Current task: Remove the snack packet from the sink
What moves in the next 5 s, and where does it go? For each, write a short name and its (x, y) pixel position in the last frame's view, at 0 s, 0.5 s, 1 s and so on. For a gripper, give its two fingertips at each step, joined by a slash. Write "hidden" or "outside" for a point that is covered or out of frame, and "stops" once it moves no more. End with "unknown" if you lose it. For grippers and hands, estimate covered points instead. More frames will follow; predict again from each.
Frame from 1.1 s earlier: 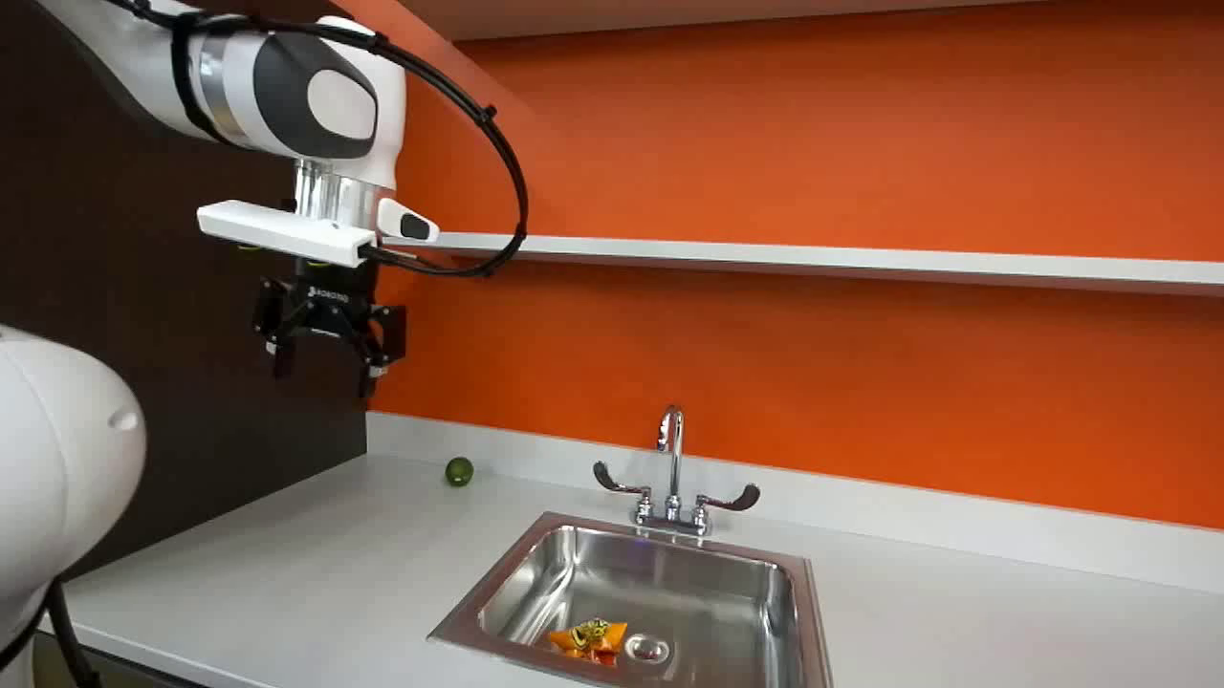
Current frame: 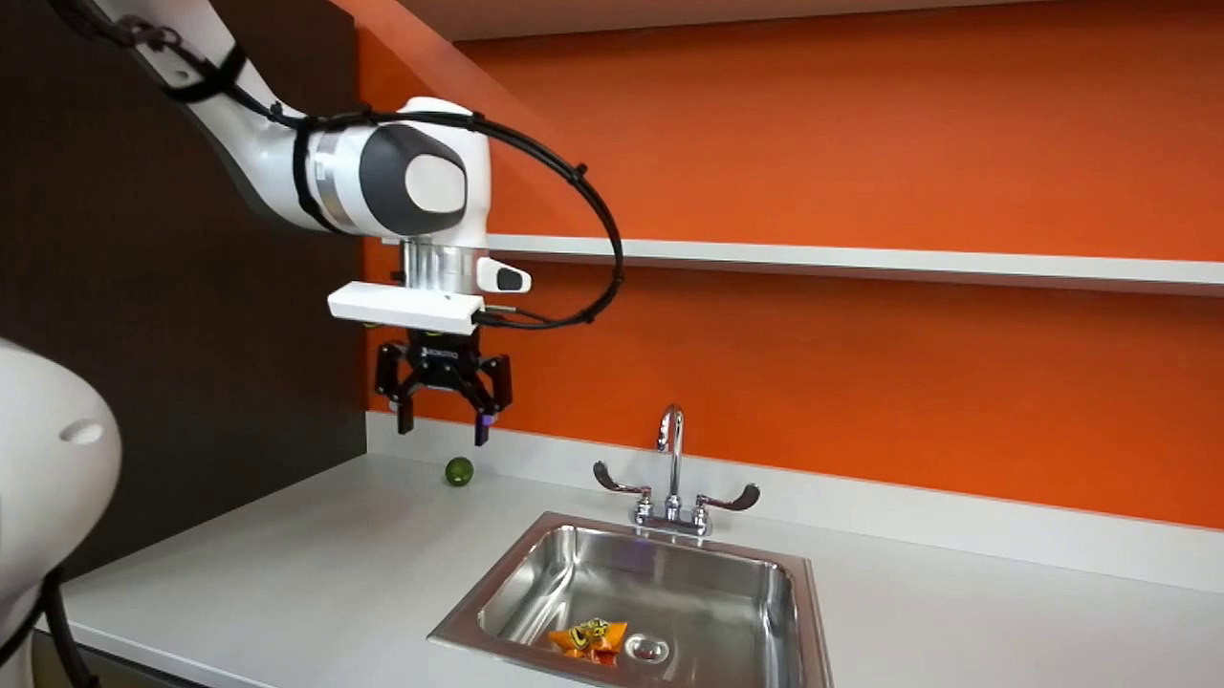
gripper: (479, 441)/(408, 432) (550, 482)/(482, 478) (598, 528)/(533, 525) (616, 572)/(552, 568) (612, 610)/(549, 604) (610, 636)/(546, 631) (608, 648)/(546, 643) (607, 659)/(544, 654) (591, 667)/(562, 665) (580, 665)/(579, 665) (583, 647)/(583, 647)

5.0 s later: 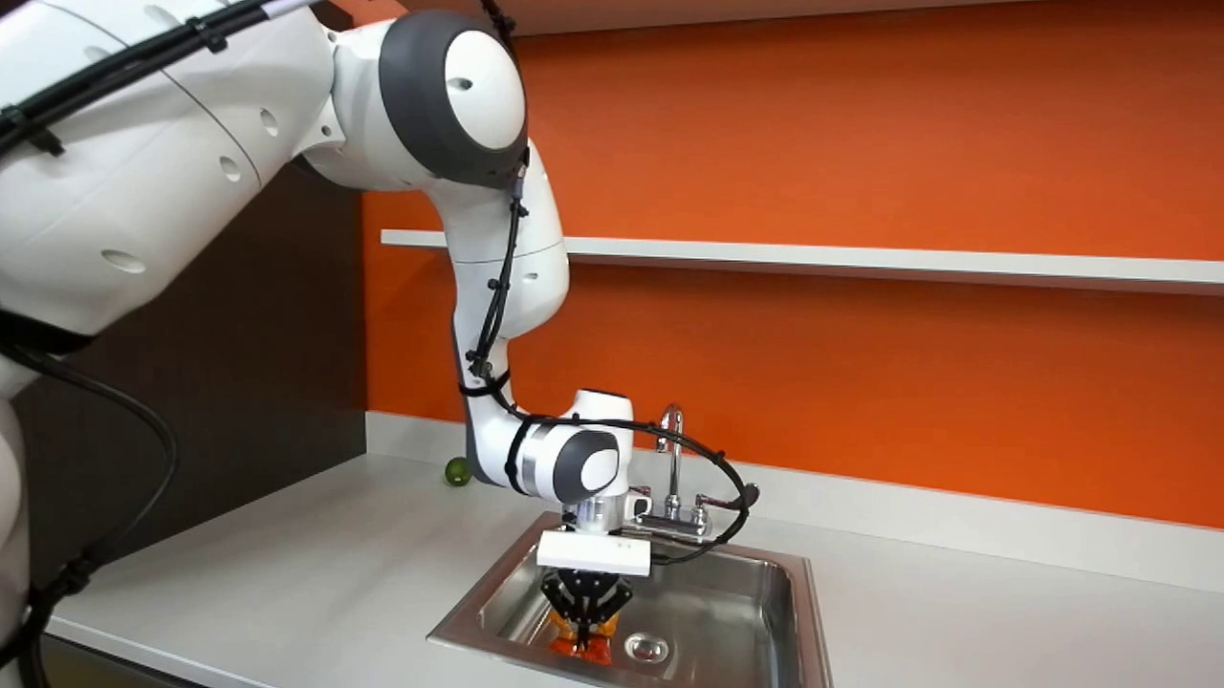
orange snack packet: (583, 636) (582, 600) (560, 563) (504, 539) (441, 535) (399, 541) (381, 553) stops
gripper: (583, 647)/(583, 647) (585, 601)/(584, 600) (565, 563)/(564, 563) (510, 538)/(509, 538) (443, 532)/(442, 532) (391, 541)/(390, 541) (380, 553)/(379, 553) (402, 542)/(368, 542) (415, 510)/(353, 507) (399, 485)/(336, 479) (397, 463)/(332, 456)

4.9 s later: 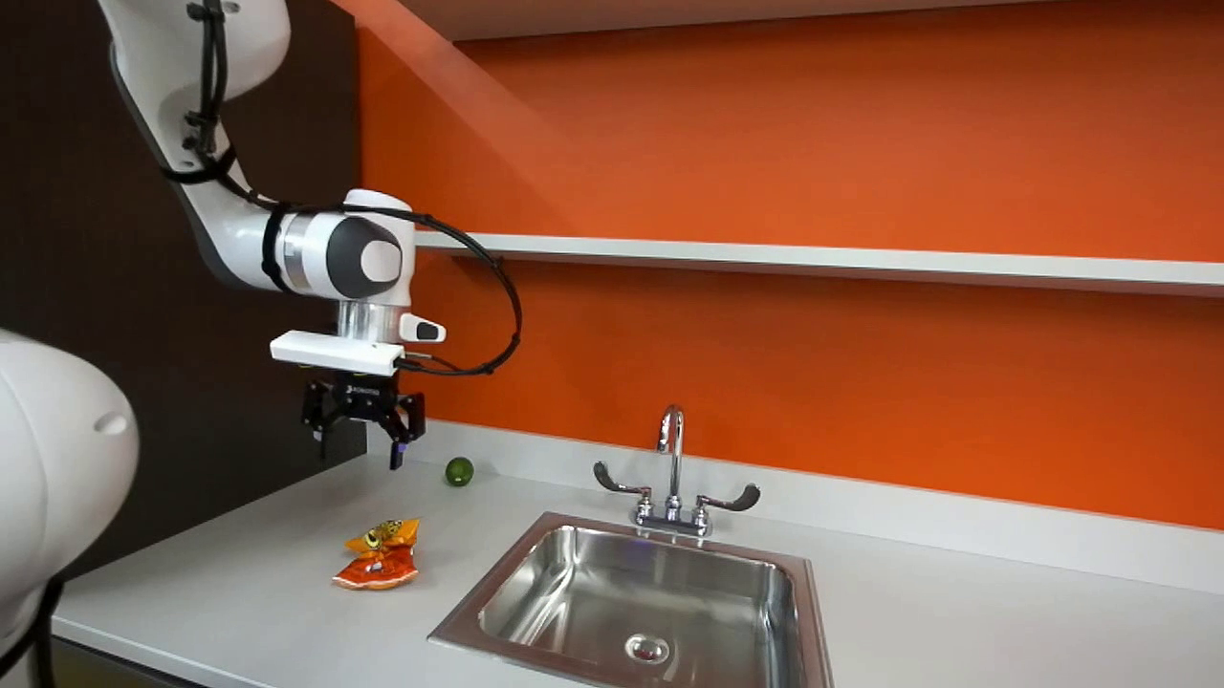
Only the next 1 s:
gripper: (396, 466)/(331, 458) (406, 451)/(339, 443) (403, 444)/(333, 434)

